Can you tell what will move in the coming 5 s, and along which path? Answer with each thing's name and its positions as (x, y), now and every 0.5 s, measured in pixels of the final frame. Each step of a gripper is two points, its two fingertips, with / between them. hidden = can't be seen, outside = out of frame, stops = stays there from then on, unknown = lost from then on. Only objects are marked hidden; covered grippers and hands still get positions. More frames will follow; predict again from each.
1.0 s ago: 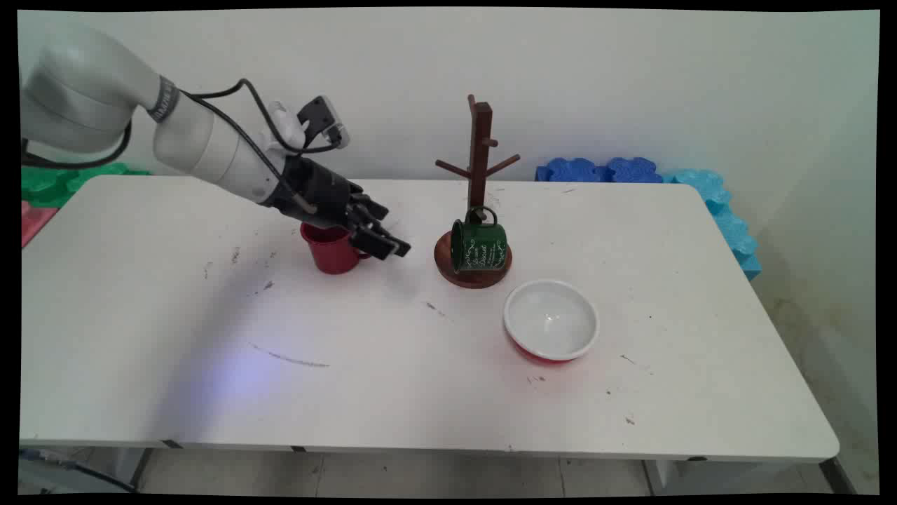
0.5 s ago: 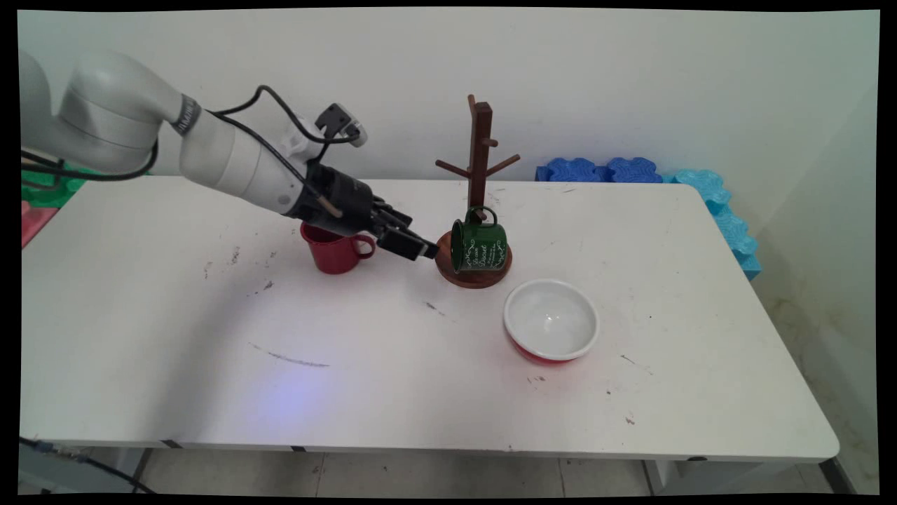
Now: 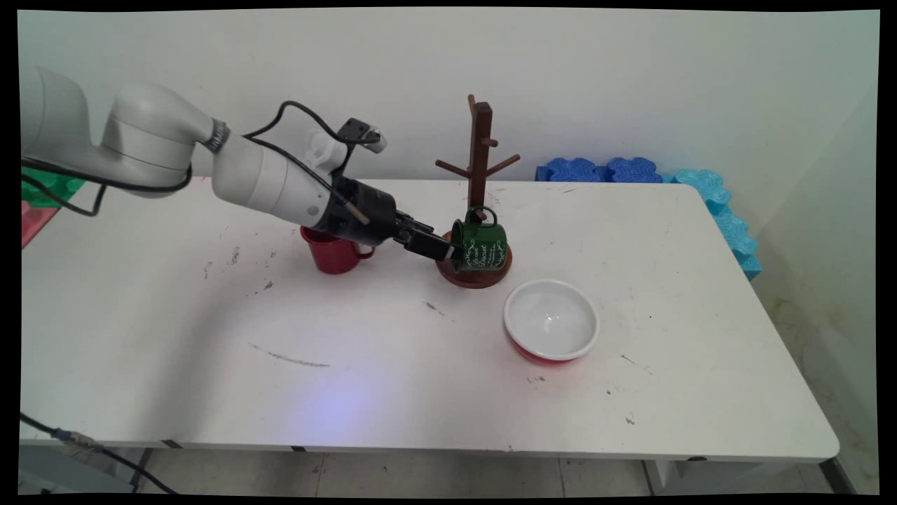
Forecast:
robot gripper: (460, 254)/(432, 231) (472, 256)/(446, 234) (483, 258)/(459, 237) (493, 261)/(469, 240) (490, 258)/(482, 248) (488, 258)/(485, 251) (489, 261)/(486, 254) (493, 253)/(490, 246) (495, 250)/(492, 244) (495, 259)/(492, 252) (496, 265)/(493, 258)

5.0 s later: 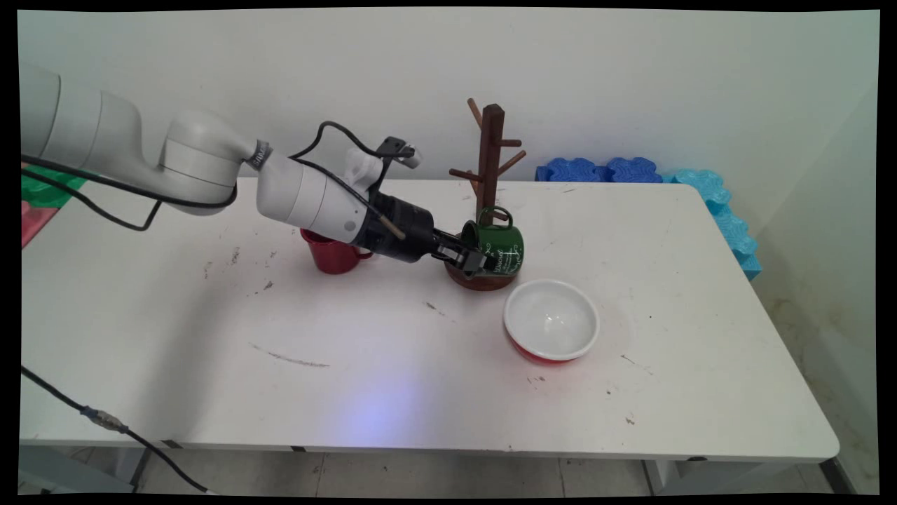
green patterned mug: (495, 244) (499, 243) (501, 243) (490, 242) (454, 239) (420, 239) (396, 249) (375, 259) (362, 269) (350, 278) (343, 290)
robot gripper: (496, 265)/(493, 258) (499, 264)/(496, 257) (500, 264)/(498, 257) (488, 266)/(485, 259) (451, 262)/(448, 255) (414, 263)/(412, 256) (386, 272)/(386, 265) (362, 281)/(362, 274) (349, 289)/(351, 282) (337, 297)/(340, 290) (330, 307)/(334, 299)

